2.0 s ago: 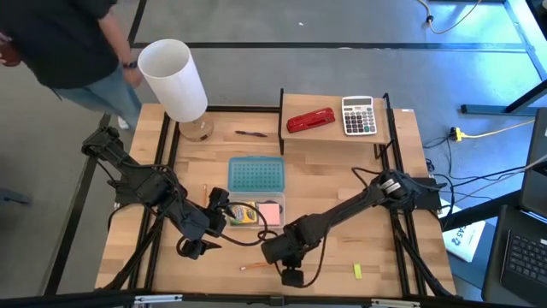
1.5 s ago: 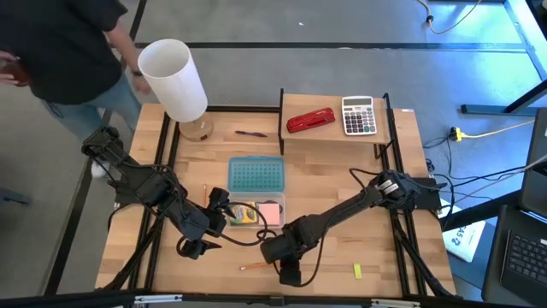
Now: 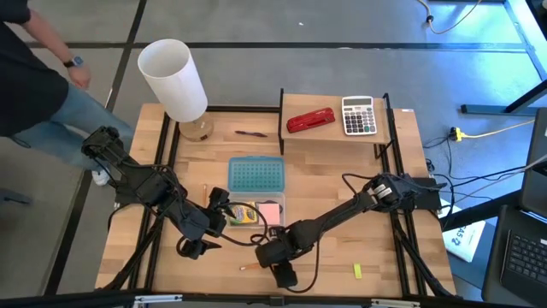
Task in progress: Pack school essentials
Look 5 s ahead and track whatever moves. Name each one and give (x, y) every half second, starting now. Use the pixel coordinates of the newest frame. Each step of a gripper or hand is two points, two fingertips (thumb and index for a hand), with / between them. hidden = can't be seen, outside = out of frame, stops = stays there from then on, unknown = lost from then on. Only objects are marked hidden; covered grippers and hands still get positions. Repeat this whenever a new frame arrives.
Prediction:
hand on the right: (79, 86)/(86, 88) outside outside outside outside outside outside (66, 86)/(74, 89) (55, 87)/(61, 91) (48, 89)/(54, 92) (47, 90)/(52, 94)

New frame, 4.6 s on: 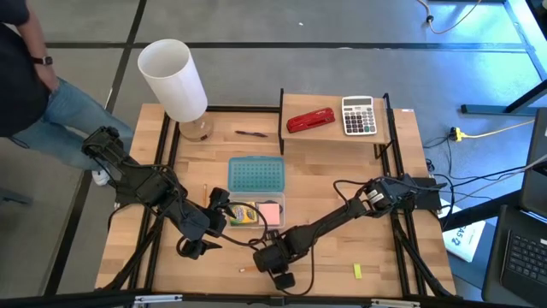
orange pencil: (262, 266) (262, 267) (260, 269) (259, 268) (258, 268) (258, 268) (258, 268) (257, 268) (256, 264) (255, 259) (255, 254)
robot's right gripper: (272, 268)/(271, 262) (271, 264)/(270, 262) (269, 263)/(269, 263) (267, 265)/(266, 261) (267, 263)/(266, 259) (267, 263)/(266, 261) (266, 263)/(266, 261) (266, 262)/(265, 261) (265, 260)/(264, 258) (263, 257)/(262, 255) (263, 254)/(263, 252)

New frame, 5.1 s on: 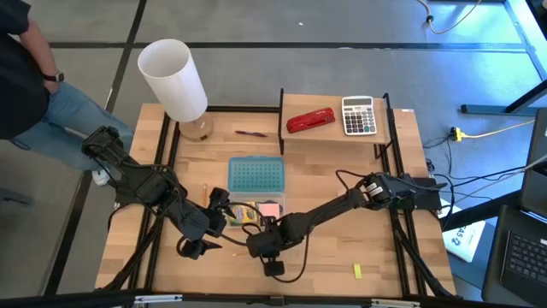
orange pencil: (255, 252) (254, 235) (254, 212) (253, 200) stops
hand on the left: outside outside outside outside outside (22, 70)/(33, 73) (80, 17)/(88, 23) (125, 2)/(130, 8) outside outside outside
hand on the right: (46, 89)/(52, 93) (48, 88)/(53, 92) (48, 88)/(53, 92) (48, 89)/(53, 93) (50, 77)/(56, 81) (56, 59)/(62, 62) (72, 34)/(78, 37) outside (191, 23)/(185, 28) outside outside
robot's left gripper: (235, 219)/(222, 246) (238, 216)/(223, 241) (234, 202)/(225, 229) (230, 192)/(227, 219) stops
robot's right gripper: (263, 252)/(263, 250) (259, 243)/(259, 241) (258, 221)/(258, 220) (259, 206)/(260, 205) (258, 202)/(258, 200) (256, 202)/(256, 200) (257, 202)/(257, 200) (259, 201)/(259, 199) stops

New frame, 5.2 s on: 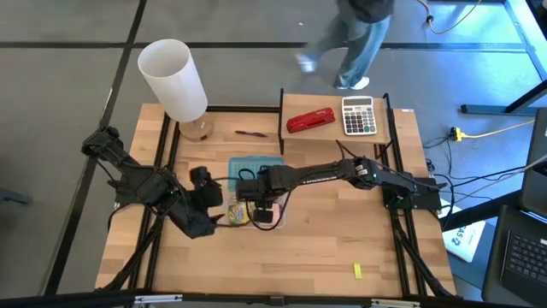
hand on the left: outside outside outside outside outside outside outside outside (389, 2)/(385, 7) (404, 50)/(398, 53) (515, 56)/(508, 65)
hand on the right: outside outside outside outside outside outside outside outside outside (505, 34)/(515, 33) (523, 9)/(532, 10)
robot's left gripper: (220, 187)/(224, 214) (189, 194)/(207, 211) (192, 209)/(214, 216) (194, 208)/(215, 212) (192, 203)/(213, 205) (195, 199)/(215, 202) (196, 204)/(216, 208) (197, 204)/(217, 206) (197, 204)/(217, 206) (199, 205)/(215, 207) (200, 206)/(212, 207)
robot's right gripper: (261, 200)/(262, 194) (270, 206)/(271, 199) (268, 212)/(269, 204) stops

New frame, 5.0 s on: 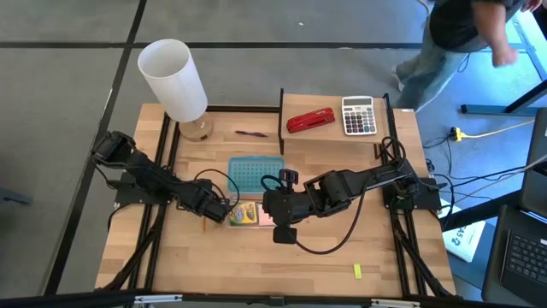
orange pencil: (204, 208) (204, 209) (205, 209) (205, 209) (205, 209) (204, 208) (203, 207) hidden (209, 197) (222, 194) (239, 192)
hand on the left: (515, 56)/(508, 65) outside outside outside outside outside (66, 53)/(59, 59) outside outside outside outside
hand on the right: (523, 9)/(532, 10) outside outside (337, 30)/(341, 34) (239, 42)/(243, 47) (152, 60)/(156, 67) (64, 132)/(68, 141) (16, 221)/(19, 234) (38, 253)/(44, 268) outside outside
robot's left gripper: (200, 206)/(212, 207) (202, 207)/(209, 208) (204, 208)/(207, 208) (205, 208)/(206, 208) (205, 208)/(206, 208) (203, 207)/(204, 207) (204, 207)/(205, 208) (203, 205)/(204, 206) (206, 205)/(207, 206) (224, 198)/(224, 200) (244, 195)/(244, 197)

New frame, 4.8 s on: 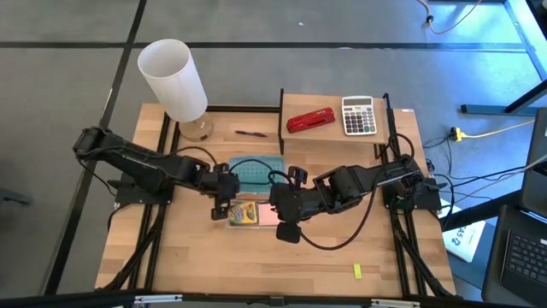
orange pencil: (234, 192) (247, 192) (249, 194) (250, 195) stops
robot's left gripper: (235, 197)/(235, 198) (251, 196)/(251, 197) (252, 198)/(252, 199) (252, 198)/(252, 199) (253, 199)/(253, 200) (257, 199)/(257, 200) (256, 201)/(256, 202) (255, 199)/(255, 202) (256, 196)/(256, 203) (242, 195)/(243, 202) (220, 204)/(223, 210)

